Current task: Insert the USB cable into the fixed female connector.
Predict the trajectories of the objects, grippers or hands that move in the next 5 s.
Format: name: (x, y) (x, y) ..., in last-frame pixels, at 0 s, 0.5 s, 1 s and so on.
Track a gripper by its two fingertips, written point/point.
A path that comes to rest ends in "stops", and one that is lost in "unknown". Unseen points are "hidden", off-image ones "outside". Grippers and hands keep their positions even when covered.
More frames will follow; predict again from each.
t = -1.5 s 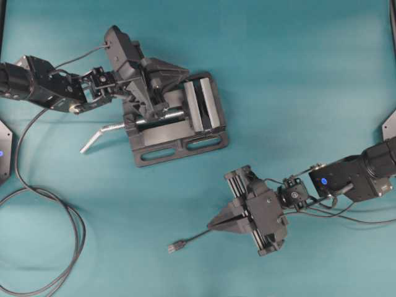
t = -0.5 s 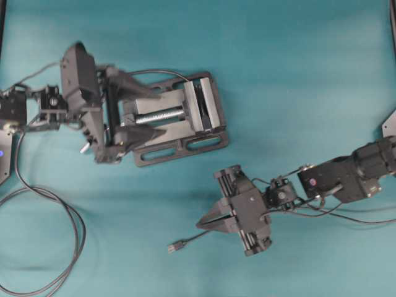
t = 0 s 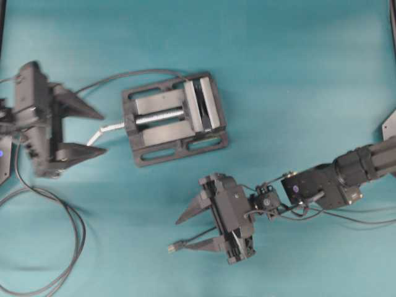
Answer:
black USB cable plug: (177, 246) (176, 245) (176, 244) (179, 242) (186, 238) (197, 225) (191, 204) (195, 188) (205, 180) (209, 174) (210, 170)
robot's left gripper: (100, 114)/(104, 156) (55, 117)/(54, 160) (54, 117)/(53, 160) (49, 113)/(47, 158) (45, 109)/(41, 154) (47, 108)/(43, 153) (48, 110)/(45, 154) (52, 113)/(50, 156) (52, 112)/(49, 156) (53, 117)/(47, 162) (53, 122)/(45, 167)
robot's right gripper: (188, 251)/(178, 222) (185, 264)/(174, 236) (183, 258)/(174, 235) (180, 250)/(176, 239) (182, 250)/(178, 239) (200, 232)/(197, 221) (191, 211)/(192, 200) (191, 182)/(197, 172) (209, 179)/(218, 172) (208, 176)/(219, 171) (207, 176)/(218, 172)

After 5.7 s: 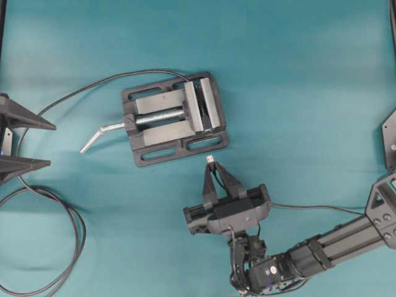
black USB cable plug: (212, 165) (210, 155) (210, 148) (210, 145) (210, 142) (210, 139) (210, 139) (210, 137) stops
robot's right gripper: (207, 167)/(218, 164) (205, 158)/(216, 155) (205, 149)/(216, 146) (205, 148)/(216, 145) (206, 143)/(218, 140) (205, 141)/(216, 139) (205, 140)/(216, 137) (205, 136)/(216, 134) (203, 136)/(214, 133) (202, 130)/(214, 127) (201, 129)/(213, 126)

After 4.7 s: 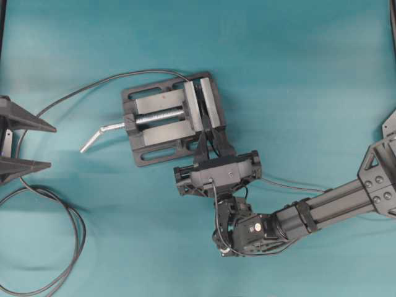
robot's right gripper: (202, 129)/(214, 127) (201, 128)/(212, 125) (202, 127)/(213, 124) (201, 127)/(212, 124) (201, 127)/(212, 124) (201, 127)/(212, 125) (201, 127)/(212, 125) (198, 129)/(216, 125) (194, 139)/(212, 135) (196, 147)/(213, 142) (196, 158)/(214, 152)

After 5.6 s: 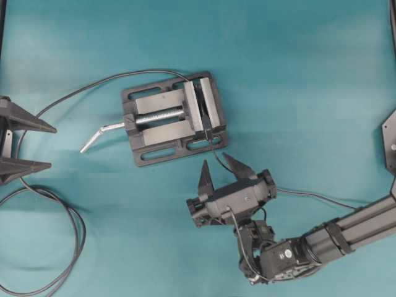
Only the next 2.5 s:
robot's right gripper: (200, 163)/(228, 152) (210, 163)/(241, 146) (226, 166)/(252, 143) (235, 164)/(253, 135) (260, 163)/(270, 130) (291, 132)/(303, 99)

